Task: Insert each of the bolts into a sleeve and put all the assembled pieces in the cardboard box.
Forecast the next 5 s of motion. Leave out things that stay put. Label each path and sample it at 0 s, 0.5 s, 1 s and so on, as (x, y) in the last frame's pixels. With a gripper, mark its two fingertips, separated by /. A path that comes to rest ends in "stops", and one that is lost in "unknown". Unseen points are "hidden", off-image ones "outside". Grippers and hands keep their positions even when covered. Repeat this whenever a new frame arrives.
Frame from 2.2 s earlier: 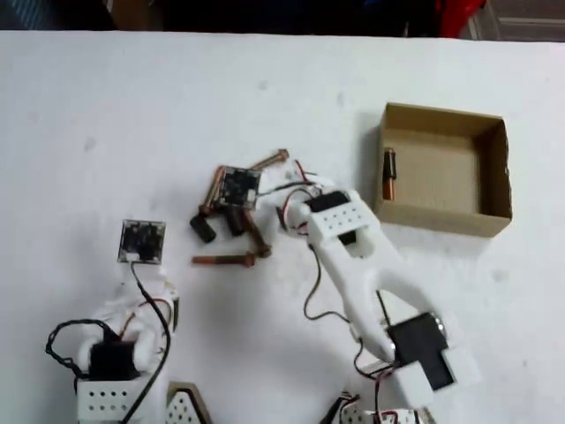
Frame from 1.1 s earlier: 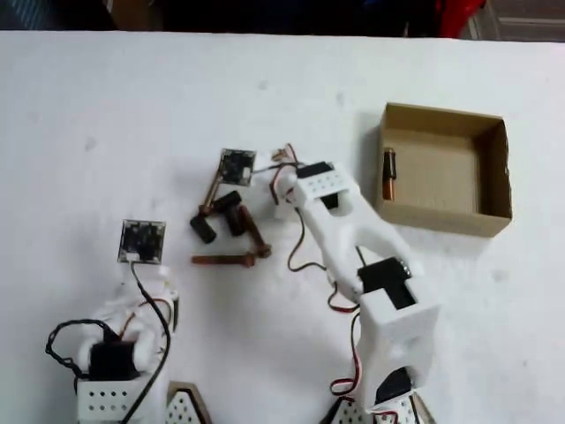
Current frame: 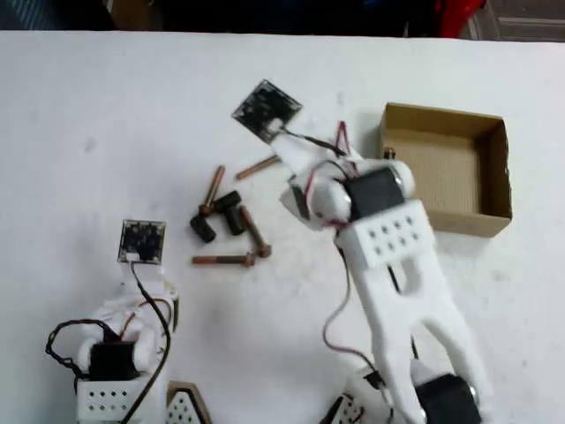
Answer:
black sleeve: hidden (313, 222) hidden hidden hidden hidden hidden (321, 222) (330, 228) (345, 238) (350, 237)
left gripper: (152, 286)/(161, 287) (152, 286)/(161, 287) (152, 286)/(161, 287) (152, 286)/(161, 287) (152, 286)/(161, 287) (152, 286)/(161, 287) (152, 286)/(161, 287) (151, 285)/(160, 286) (150, 280)/(158, 282) (149, 273)/(156, 276) (151, 261)/(158, 266)
right gripper: (291, 186)/(302, 176) (308, 227)/(320, 217) (312, 238)/(323, 229) (314, 248)/(324, 239) (309, 252)/(318, 241) (308, 253)/(317, 240) (309, 251)/(317, 240) (313, 237)/(324, 227) (324, 232)/(337, 223) (336, 239)/(352, 232) (341, 238)/(357, 231)

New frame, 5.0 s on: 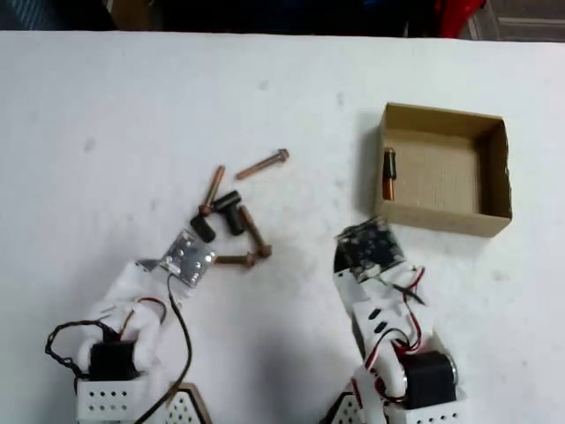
black sleeve: (350, 237) (358, 234) (356, 231) (362, 231) (363, 231) (375, 228) (385, 227) stops
left gripper: (151, 261)/(158, 266) (147, 246)/(154, 249) (148, 245)/(154, 248) (146, 232)/(153, 237) (175, 223)/(182, 230) (207, 227)/(214, 240) (223, 237)/(228, 254) (228, 244)/(231, 264) (230, 243)/(232, 263) (239, 250)/(240, 269) (241, 242)/(243, 257)
right gripper: (341, 238)/(357, 231) (349, 236)/(365, 230) (346, 234)/(363, 227) (353, 233)/(369, 228) (353, 233)/(370, 227) (365, 229)/(382, 225) (375, 227)/(393, 225) stops

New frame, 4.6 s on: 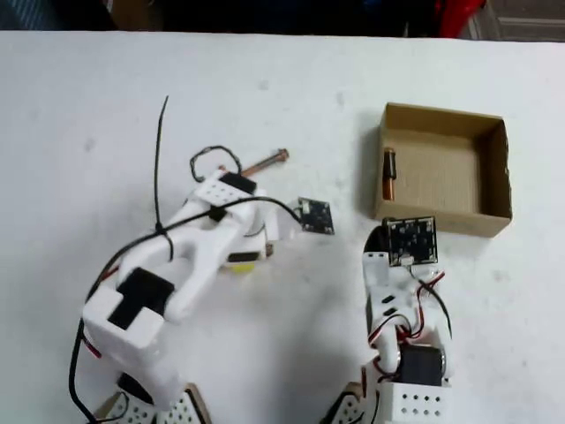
black sleeve: (388, 227) (388, 227) (368, 228) (325, 236) (291, 236) (280, 226) (270, 226) (260, 229) stops
copper bolt: hidden hidden hidden hidden hidden (181, 168) (196, 151) (223, 139) (237, 156) (244, 170) (244, 178)
left gripper: (240, 251)/(242, 270) (241, 240)/(243, 253) (225, 213)/(230, 222) (199, 197)/(207, 204) (183, 194)/(193, 200) (177, 178)/(192, 181) (190, 151)/(209, 152) (217, 139)/(238, 140) (231, 155)/(252, 157) (237, 169)/(258, 171) (237, 176)/(258, 178)
right gripper: (379, 228)/(396, 225) (379, 228)/(396, 225) (359, 229)/(376, 225) (316, 240)/(334, 232) (281, 241)/(298, 230) (269, 230)/(287, 219) (260, 229)/(277, 216) (250, 232)/(267, 218) stops

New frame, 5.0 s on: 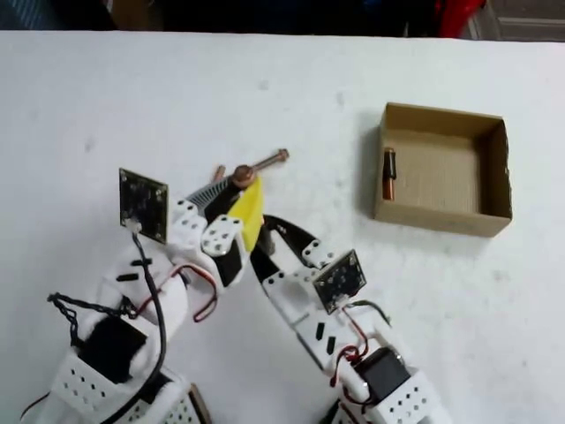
black sleeve: (260, 228) (258, 230) hidden hidden (271, 224) (297, 218) (338, 209) (364, 208) (364, 186) (403, 143) hidden
copper bolt: (244, 178) (246, 191) (259, 201) (263, 214) (271, 213) (298, 206) (338, 196) (365, 193) (363, 172) (404, 140) hidden
left gripper: (237, 176)/(258, 178) (240, 190)/(260, 192) (251, 199)/(274, 205) (224, 181)/(259, 187) (176, 168)/(201, 169) (132, 185)/(139, 186) (106, 207)/(112, 208) (133, 231)/(139, 232) (154, 271)/(162, 273) (155, 288)/(164, 290) (155, 288)/(164, 290)
right gripper: (250, 231)/(267, 217) (249, 233)/(266, 219) (254, 229)/(273, 215) (254, 228)/(274, 215) (261, 225)/(282, 213) (287, 218)/(309, 208) (327, 208)/(350, 202) (351, 203)/(377, 199) (350, 185)/(374, 179) (395, 144)/(412, 140) (403, 139)/(418, 137)

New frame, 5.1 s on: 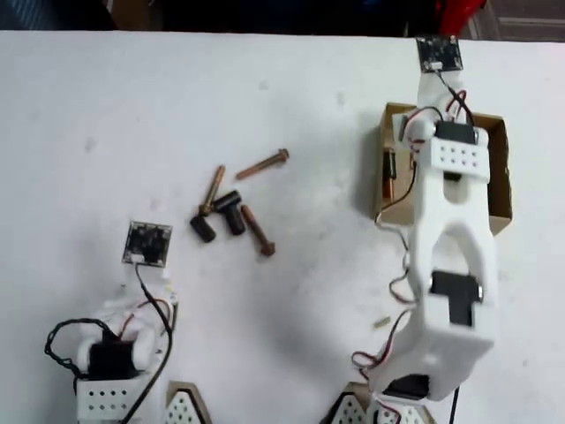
right gripper: (404, 140)/(419, 138) (394, 152)/(408, 150) (393, 148)/(414, 144) (395, 140)/(417, 136) (359, 132)/(383, 126) (291, 156)/(312, 145) (243, 187)/(261, 173) (229, 203)/(247, 189) (224, 214)/(242, 201) (224, 220)/(243, 208) (224, 226)/(243, 214)

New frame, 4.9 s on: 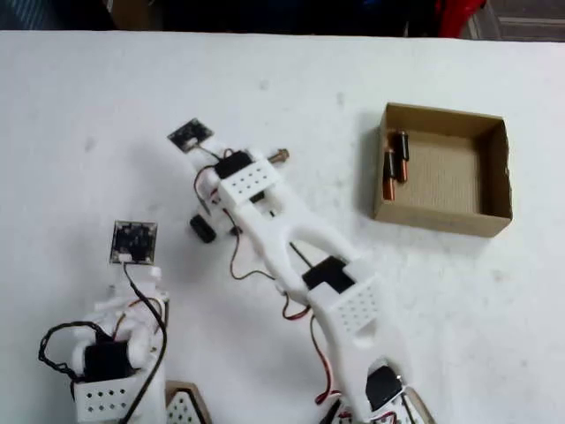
black sleeve: (234, 221) (236, 224) (240, 216) (245, 198) hidden (353, 201) (350, 221) (354, 230) stops
left gripper: (145, 287)/(154, 288) (145, 287)/(154, 288) (145, 287)/(154, 288) (145, 287)/(154, 288) (144, 286)/(153, 287) (143, 283)/(152, 284) (139, 270)/(148, 272) (131, 246)/(139, 248) (122, 226)/(130, 229) (113, 208)/(122, 213) (167, 193)/(176, 204)
right gripper: (223, 226)/(244, 214) (227, 226)/(243, 217) (231, 216)/(245, 208) (257, 190)/(271, 182) (329, 178)/(347, 171) (343, 201)/(361, 194) (341, 222)/(358, 214) (344, 231)/(362, 223) (345, 234)/(363, 227) stops

